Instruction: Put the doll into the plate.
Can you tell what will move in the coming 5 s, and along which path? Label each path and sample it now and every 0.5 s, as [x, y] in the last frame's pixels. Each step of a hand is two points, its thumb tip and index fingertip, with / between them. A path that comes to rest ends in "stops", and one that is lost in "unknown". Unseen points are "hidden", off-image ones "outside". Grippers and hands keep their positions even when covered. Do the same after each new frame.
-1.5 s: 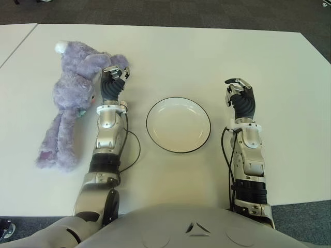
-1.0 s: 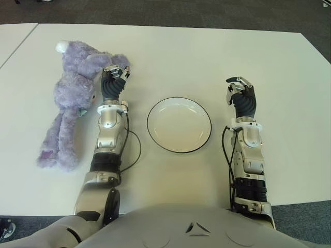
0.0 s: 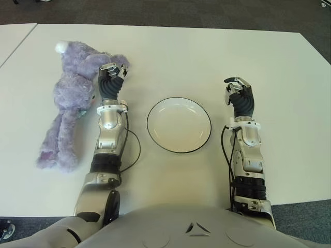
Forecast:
left robot hand: [124, 65]/[115, 65] [123, 69]/[116, 66] [122, 74]/[117, 67] [121, 79]/[115, 67] [122, 84]/[103, 59] [117, 81]/[90, 55] [101, 70]/[69, 52] [86, 63]/[53, 51] [78, 57]/[47, 47] [77, 55]/[47, 43] [99, 65]/[72, 55]
right robot hand: [228, 85]/[224, 81] [227, 85]/[223, 81] [226, 85]/[222, 81] [225, 86]/[221, 81] [224, 87]/[219, 82] [223, 88]/[218, 83] stops

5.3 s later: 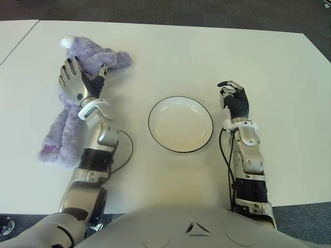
purple plush rabbit: [81, 90] [90, 86] [92, 86] [94, 84] [96, 82] [98, 80] [100, 77] [102, 78] [105, 79] [109, 79] [112, 78]
left robot hand: [104, 64]/[76, 56] [116, 68]/[90, 57] [118, 69]/[93, 58] [117, 67]/[94, 55] [117, 65]/[95, 53] [114, 64]/[97, 52] [112, 63]/[100, 52] [111, 61]/[104, 53] [112, 60]/[108, 54] [116, 61]/[113, 54] [120, 62]/[117, 55]

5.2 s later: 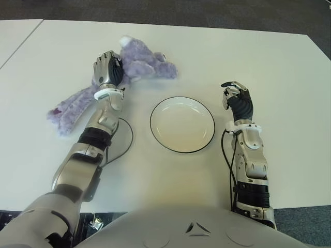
purple plush rabbit: [113, 78] [116, 79] [119, 77] [123, 71] [123, 71] [123, 71] [123, 70] [124, 64] [130, 62] [132, 61] [138, 62]
left robot hand: [121, 62]/[118, 55] [124, 62]/[122, 56] [131, 66]/[128, 55] [140, 72]/[128, 51] [134, 70]/[127, 55] [132, 66]/[125, 51] [128, 65]/[118, 51] [129, 63]/[118, 50] [135, 65]/[125, 52] [136, 64]/[128, 51] [139, 65]/[133, 52]

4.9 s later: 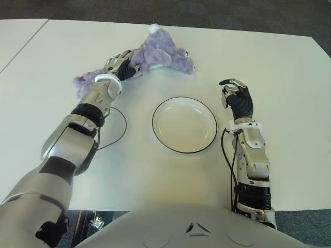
purple plush rabbit: [138, 61] [141, 64] [142, 66] [142, 66] [143, 64] [151, 58] [161, 52] [166, 49] [172, 52] [177, 58] [178, 72]
left robot hand: [139, 65]/[132, 52] [140, 64]/[136, 53] [137, 64]/[135, 54] [136, 64]/[133, 55] [134, 62]/[131, 54] [137, 52]/[135, 42] [142, 41]/[141, 28] [143, 35]/[143, 21] [144, 34]/[149, 18] [147, 33]/[156, 16] [154, 44]/[164, 27]
right robot hand: [224, 88]/[219, 84] [224, 87]/[219, 83] [225, 87]/[220, 82] [226, 87]/[221, 82] [227, 87]/[222, 82] [228, 88]/[222, 83] [228, 89]/[223, 85] [230, 89]/[225, 85] [230, 89]/[225, 85] [232, 88]/[227, 84] [233, 87]/[228, 83]

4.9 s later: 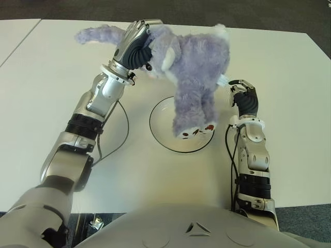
purple plush rabbit: [179, 69] [175, 84] [176, 90] [176, 96] [177, 101] [179, 103] [181, 105] [183, 111] [187, 122] [190, 131] [190, 133]
white plate with dark rim: [182, 125] [182, 125] [182, 126] [183, 127] [183, 129] [184, 131] [185, 133] [187, 139] [190, 149] [193, 161] [193, 163]
left robot hand: [153, 41]/[163, 23] [161, 57]/[170, 43] [163, 65]/[172, 53] [166, 73]/[175, 62] [169, 81]/[177, 72] [170, 83]/[179, 75] [171, 84]/[181, 77] [173, 90]/[183, 82] [173, 103]/[193, 84] [175, 107]/[193, 88] [176, 108]/[192, 90]

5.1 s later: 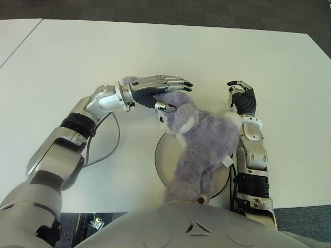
left robot hand: [176, 109]/[192, 90] [174, 93]/[190, 73] [164, 73]/[181, 43] [142, 36]/[154, 2] [126, 14]/[137, 1] [111, 6]/[117, 1] [105, 36]/[109, 32] [106, 52]/[111, 47] [106, 57]/[111, 52] [110, 64]/[115, 59] [122, 70]/[127, 66]

